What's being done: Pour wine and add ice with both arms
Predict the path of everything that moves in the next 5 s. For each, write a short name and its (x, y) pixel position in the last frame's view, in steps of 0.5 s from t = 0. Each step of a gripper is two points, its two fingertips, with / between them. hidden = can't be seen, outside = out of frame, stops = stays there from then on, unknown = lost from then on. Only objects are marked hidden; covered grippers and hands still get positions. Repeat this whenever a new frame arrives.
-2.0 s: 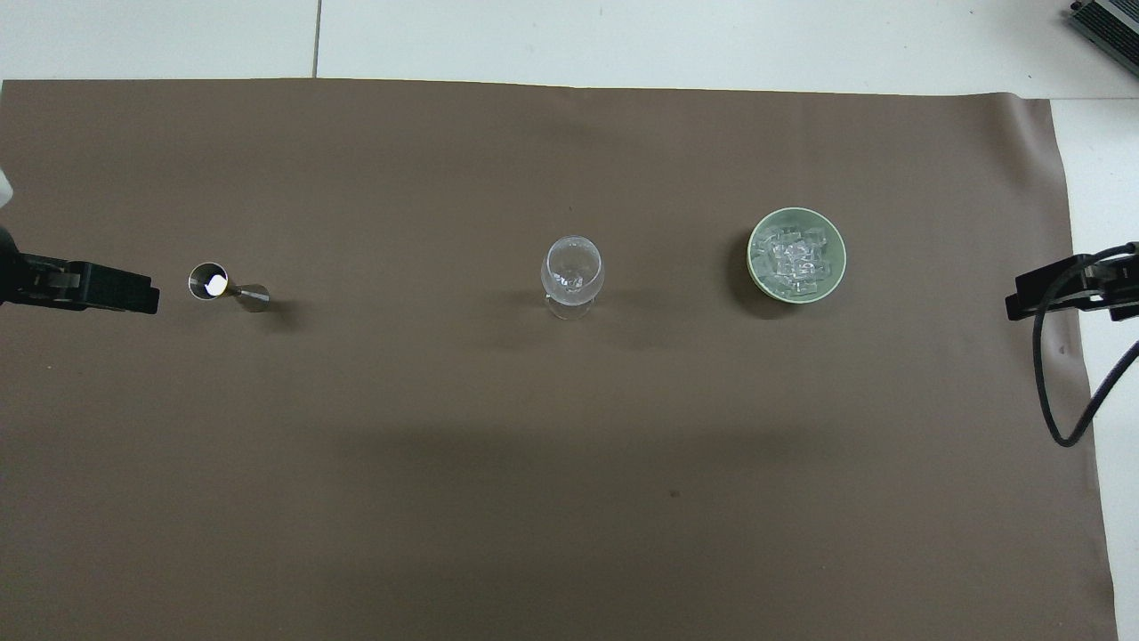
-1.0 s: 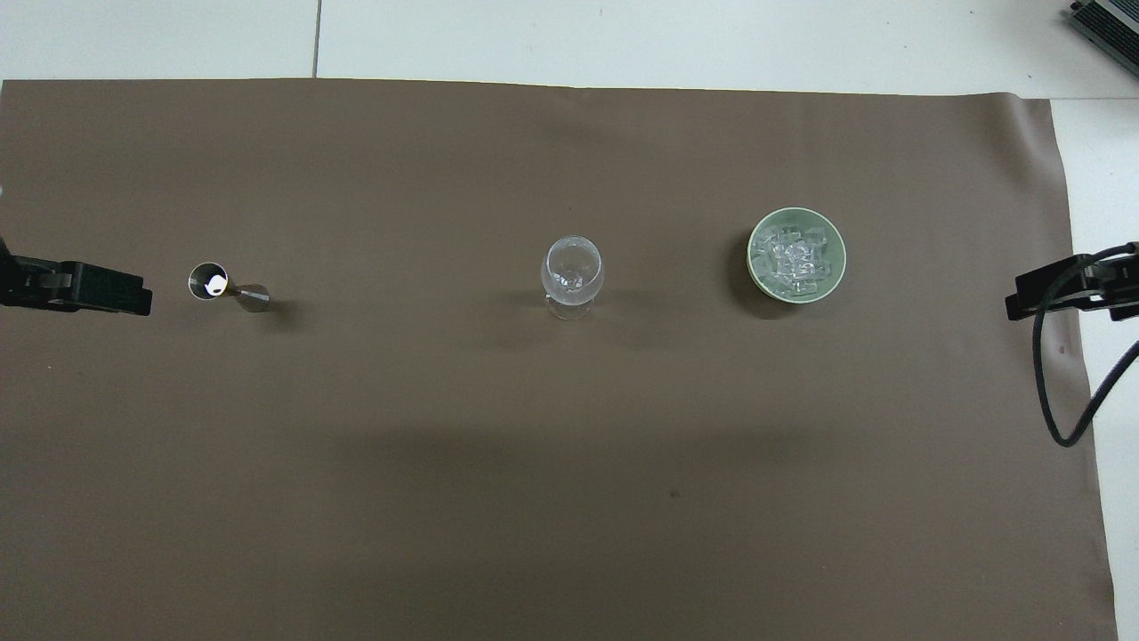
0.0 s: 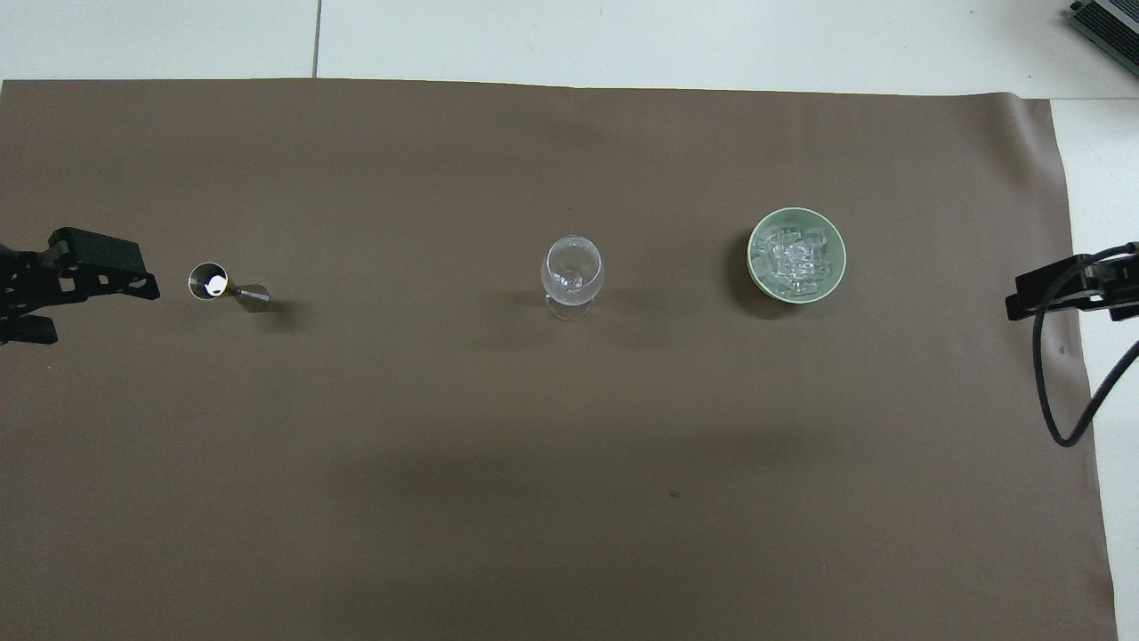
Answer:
robot's left gripper: (129, 286)/(38, 334) (114, 308)/(34, 366) (109, 293)/(64, 367) (147, 288)/(124, 363) (134, 288)/(123, 361) (114, 298)/(111, 369) (131, 303)/(131, 370) (164, 295)/(174, 357) (202, 283)/(219, 342) (207, 268)/(229, 325) (220, 264)/(243, 319)

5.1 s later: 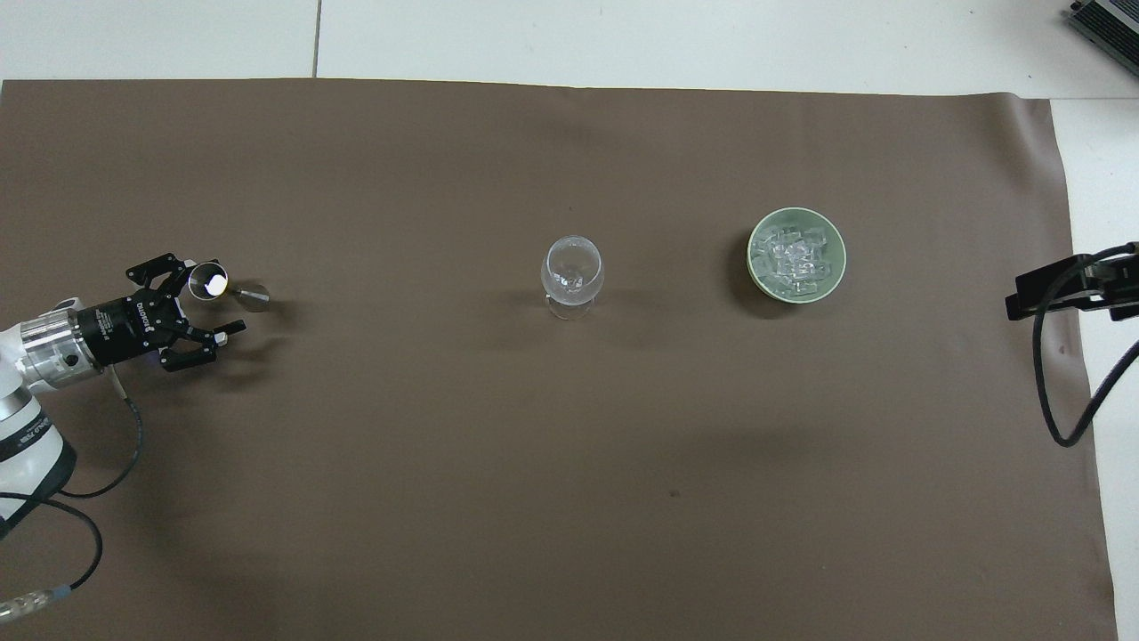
steel jigger: (228, 288) (228, 288) (228, 288) (228, 288) (228, 288) (228, 288) (234, 284) (258, 260) (304, 217) (353, 187) (408, 185)
robot's left gripper: (221, 264)/(244, 319) (226, 265)/(249, 317) (236, 269)/(252, 306) (236, 270)/(251, 303) (238, 273)/(250, 299) (241, 278)/(247, 290) (242, 278)/(248, 290) (274, 256)/(278, 269) (323, 200)/(330, 212) (369, 176)/(377, 189) (435, 180)/(444, 192)

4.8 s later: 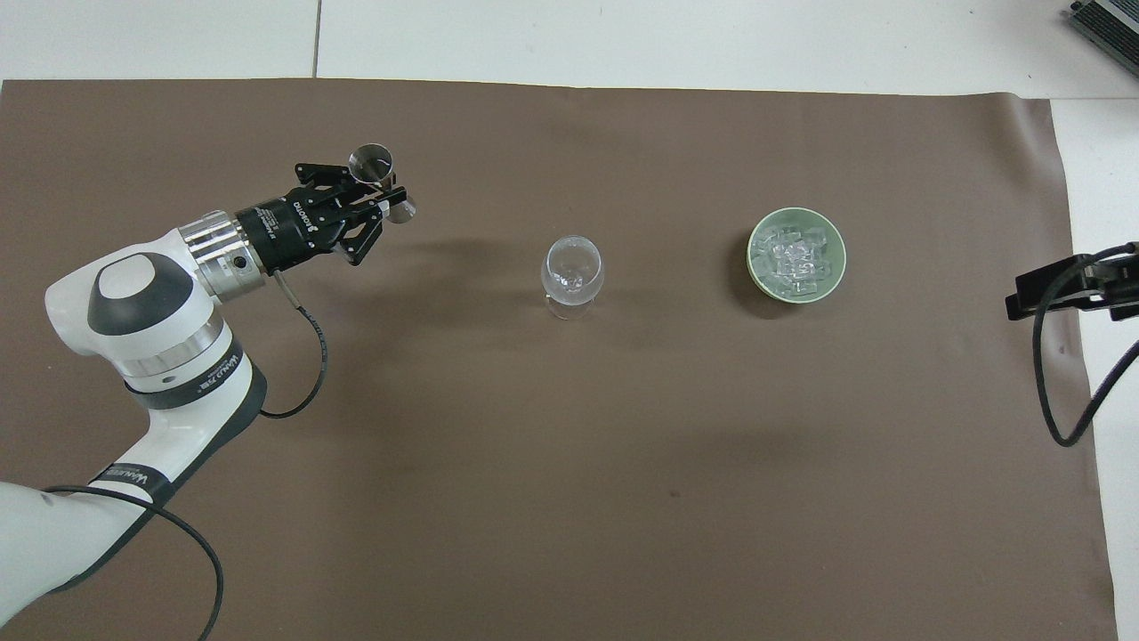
steel jigger: (381, 182) (456, 192) (479, 200) (496, 205) (507, 212) (511, 218) (511, 228) (515, 239) (516, 239) (521, 234) (521, 226)
robot's left gripper: (403, 177)/(411, 189) (463, 186)/(472, 199) (491, 197)/(500, 210) (500, 198)/(509, 212) (511, 206)/(520, 220) (515, 210)/(524, 225) (515, 215)/(523, 230) (521, 220)/(529, 235) (516, 216)/(524, 231) (520, 210)/(527, 226) (517, 205)/(523, 221)

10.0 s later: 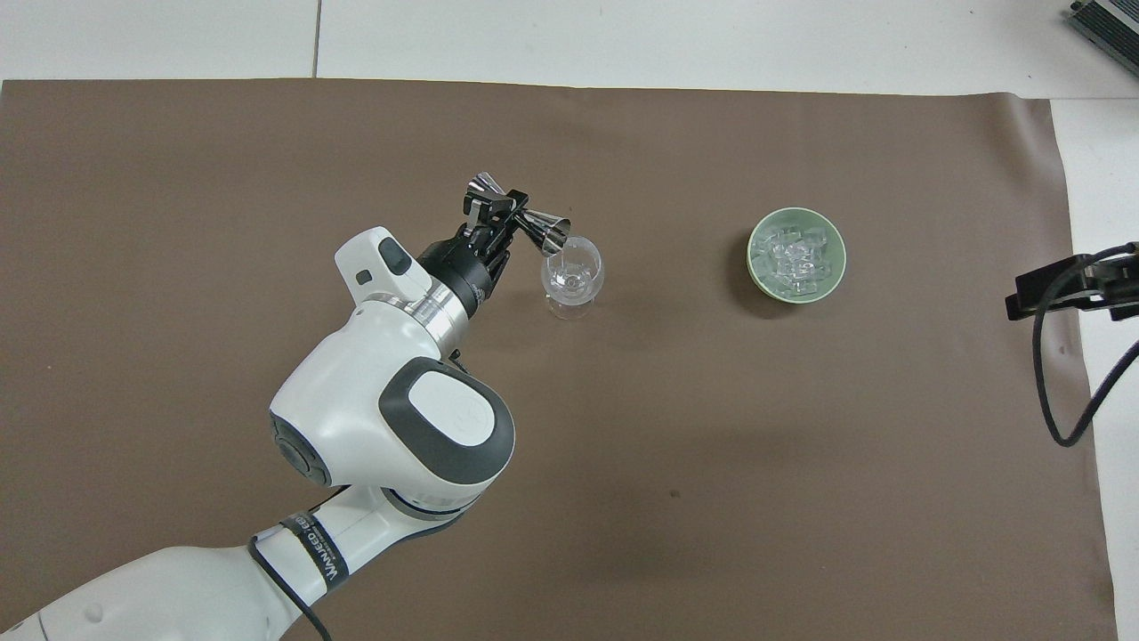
steel jigger: (521, 214) (521, 214) (521, 214) (520, 214) (519, 214) (517, 214) (512, 214) (521, 227) (514, 218) (498, 191) (465, 164)
robot's left gripper: (517, 192)/(517, 207) (517, 192)/(516, 206) (517, 192)/(516, 206) (517, 193)/(515, 206) (517, 194)/(514, 206) (516, 193)/(513, 206) (510, 195)/(508, 208) (520, 212)/(520, 227) (511, 201)/(513, 216) (490, 170)/(494, 186) (459, 140)/(464, 156)
robot's right gripper: (1111, 309)/(1015, 308) (1111, 309)/(1015, 308) (1111, 309)/(1015, 308) (1111, 309)/(1015, 308) (1111, 309)/(1015, 308) (1111, 309)/(1015, 308) (1111, 309)/(1015, 308) (1111, 309)/(1015, 308) (1111, 309)/(1015, 308) (1112, 309)/(1015, 308) (1127, 292)/(1029, 285)

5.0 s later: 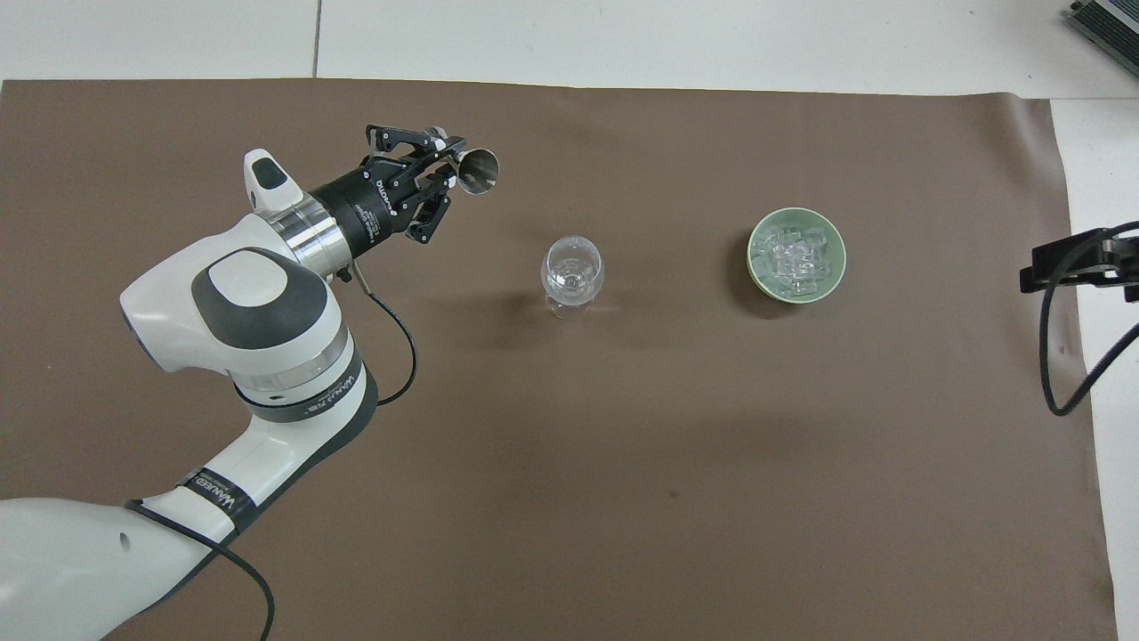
steel jigger: (463, 162) (443, 170) (420, 188) (368, 205) (314, 225) (291, 243) (232, 276) (213, 278) stops
robot's left gripper: (456, 138)/(461, 155) (445, 148)/(448, 165) (433, 167)/(436, 184) (377, 194)/(379, 212) (310, 231)/(313, 247) (265, 269)/(267, 284) (244, 271)/(248, 284) (230, 269)/(234, 282) stops
robot's right gripper: (1127, 290)/(1028, 282) (1021, 276)/(934, 259) (893, 266)/(822, 254) (874, 255)/(807, 246) (861, 250)/(796, 242) (832, 242)/(778, 236) (822, 246)/(777, 242) (819, 247)/(779, 243) (817, 246)/(784, 244) stops

